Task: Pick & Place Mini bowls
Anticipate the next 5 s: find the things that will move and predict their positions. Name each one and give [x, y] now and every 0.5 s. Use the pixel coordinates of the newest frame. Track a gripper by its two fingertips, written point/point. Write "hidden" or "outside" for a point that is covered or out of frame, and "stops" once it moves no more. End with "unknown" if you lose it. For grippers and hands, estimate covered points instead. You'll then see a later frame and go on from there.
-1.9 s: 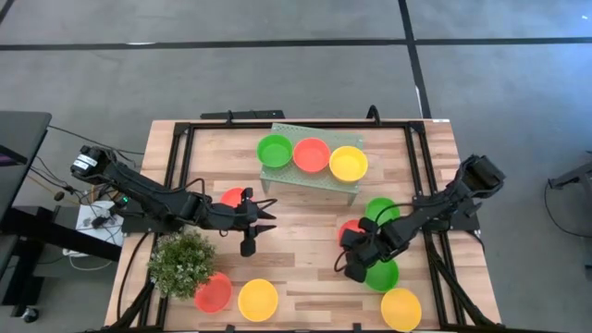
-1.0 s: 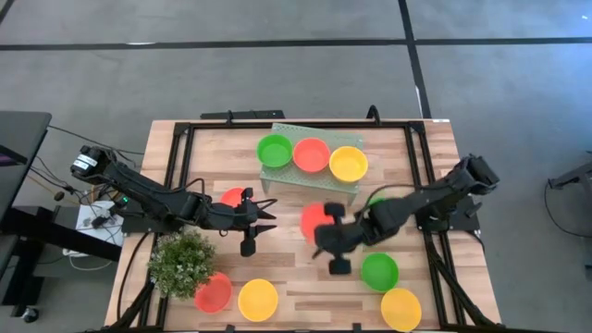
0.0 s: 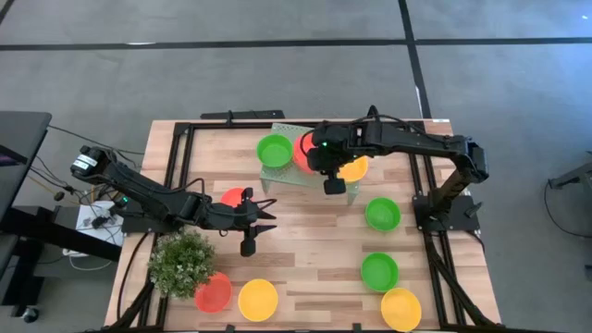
green mini bowl: [382, 214] [382, 214] [382, 214] [382, 214] [382, 214] [382, 214] [380, 215] [376, 218] [357, 227] [317, 247] [300, 250]
robot's left gripper: [276, 219]/[276, 227] [276, 219]/[277, 227] [276, 219]/[276, 227] [276, 228]/[275, 235] [275, 234]/[275, 241] [276, 233]/[276, 240] [277, 233]/[276, 240] [277, 233]/[276, 240] [276, 244]/[274, 251] [279, 244]/[275, 251] [283, 249]/[278, 256]
robot's right gripper: [313, 169]/[313, 169] [314, 170]/[314, 168] [315, 171]/[313, 164] [326, 203]/[324, 195] [352, 231]/[352, 225] [372, 232]/[373, 227] [374, 229]/[376, 224] [376, 227]/[376, 225] [356, 246]/[356, 245] [320, 265]/[320, 265] [302, 262]/[302, 262]

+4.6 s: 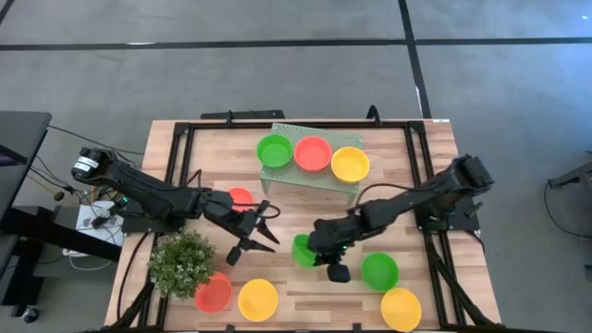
green mini bowl: [309, 251] [298, 250] [288, 249] [284, 251] [276, 235] [268, 193] [269, 158] [273, 142] [275, 145] stops
robot's left gripper: [279, 245]/[275, 252] [282, 250]/[278, 256] [280, 251]/[276, 258] [278, 256]/[278, 257] [275, 261]/[275, 261] [268, 212]/[268, 213] [268, 163]/[268, 163] [274, 159]/[274, 159] [278, 161]/[278, 162] [280, 158]/[280, 164] [278, 185]/[278, 195]
robot's right gripper: [315, 267]/[315, 266] [300, 263]/[300, 263] [295, 258]/[295, 258] [293, 256]/[291, 252] [320, 254]/[317, 248] [336, 256]/[334, 250] [334, 236]/[333, 231] [334, 236]/[333, 231] [334, 236]/[333, 231] [333, 236]/[332, 231] [323, 224]/[323, 219]

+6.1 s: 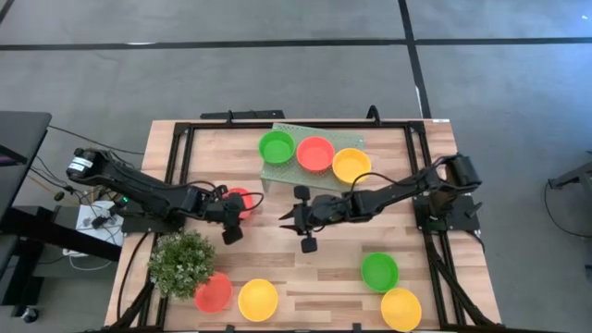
red mini bowl: [237, 203] [236, 202] [253, 226] [263, 229] [270, 242] [277, 239] [287, 237] [296, 219] [305, 188] [314, 158] [315, 152]
robot's left gripper: [240, 212]/[243, 219] [239, 217]/[239, 218] [248, 242]/[248, 242] [257, 247]/[257, 247] [260, 255]/[260, 255] [269, 249]/[269, 249] [279, 236]/[275, 244] [270, 242]/[267, 250] stops
robot's right gripper: [280, 227]/[279, 221] [277, 225]/[277, 219] [277, 236]/[275, 226] [278, 248]/[274, 235] [283, 254]/[278, 244] [285, 253]/[283, 249] [291, 252]/[291, 252] [305, 228]/[305, 227] [313, 171]/[313, 171] [312, 167]/[312, 167] [313, 167]/[313, 163]

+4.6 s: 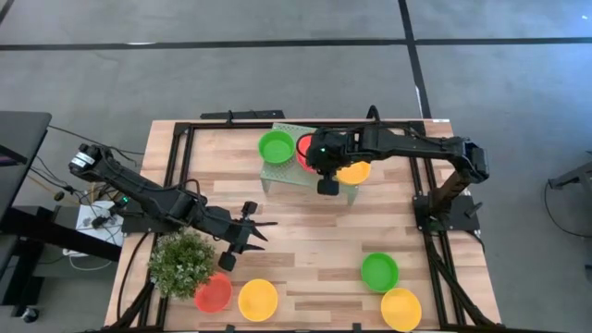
yellow mini bowl: [401, 309] [401, 309] [401, 309] [401, 309] [401, 309] [401, 309] [400, 309] [400, 306] [400, 304] [390, 281] [355, 211]
green mini bowl: [379, 272] [379, 272] [379, 272] [379, 272] [379, 272] [379, 272] [379, 271] [377, 266] [375, 262] [372, 254] [372, 254]
robot's left gripper: [267, 242]/[264, 249] [267, 242]/[264, 249] [267, 242]/[264, 249] [260, 251]/[258, 258] [261, 263]/[258, 269] [263, 270]/[260, 277] stops
robot's right gripper: [313, 167]/[313, 167] [313, 167]/[313, 163] [309, 187]/[308, 180] [336, 236]/[335, 229] [357, 265]/[357, 258] [392, 288]/[395, 282] [410, 296]/[413, 291] [411, 293]/[415, 289] [411, 292]/[411, 292] [400, 269]/[400, 268] [368, 198]/[368, 198]

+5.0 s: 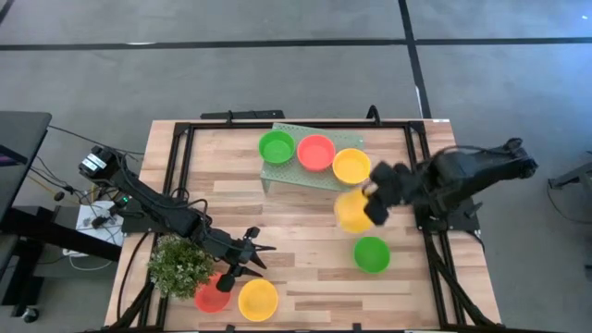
yellow mini bowl: [355, 211] [354, 192] [353, 174] [351, 169] stops
robot's left gripper: [266, 270]/[262, 277] [266, 270]/[262, 277] [266, 270]/[263, 277] [266, 270]/[262, 277] [266, 270]/[263, 277] [265, 271]/[263, 278] [266, 271]/[263, 278] [248, 266]/[246, 272] [234, 271]/[231, 278] [229, 271]/[224, 276] [226, 273]/[222, 279]
robot's right gripper: [368, 198]/[368, 198] [373, 161]/[373, 161] [367, 161]/[368, 161] [366, 162]/[368, 160] [357, 159]/[360, 155] [347, 219]/[346, 213] [351, 240]/[349, 235] [346, 244]/[346, 239] [341, 246]/[341, 241] [337, 238]/[337, 233] [337, 236]/[337, 231]

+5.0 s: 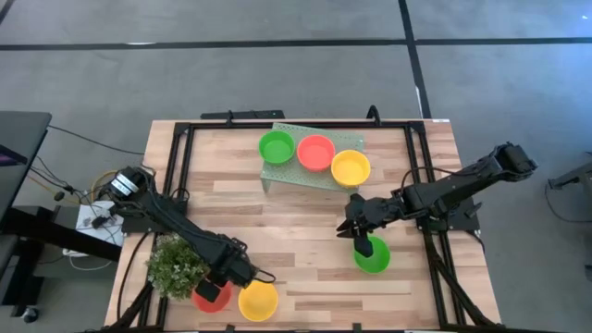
red mini bowl: [212, 292] [217, 288] [230, 276] [248, 253] [283, 196] [307, 144] [309, 142] [311, 146] stops
robot's left gripper: [226, 273]/[222, 279] [230, 271]/[228, 273] [236, 264]/[236, 265] [247, 233]/[247, 234] [281, 173]/[281, 173] [294, 125]/[294, 125] [297, 132]/[297, 132] [295, 136]/[295, 136] [298, 134]/[300, 136] [299, 131]/[302, 135] [299, 128]/[302, 131]

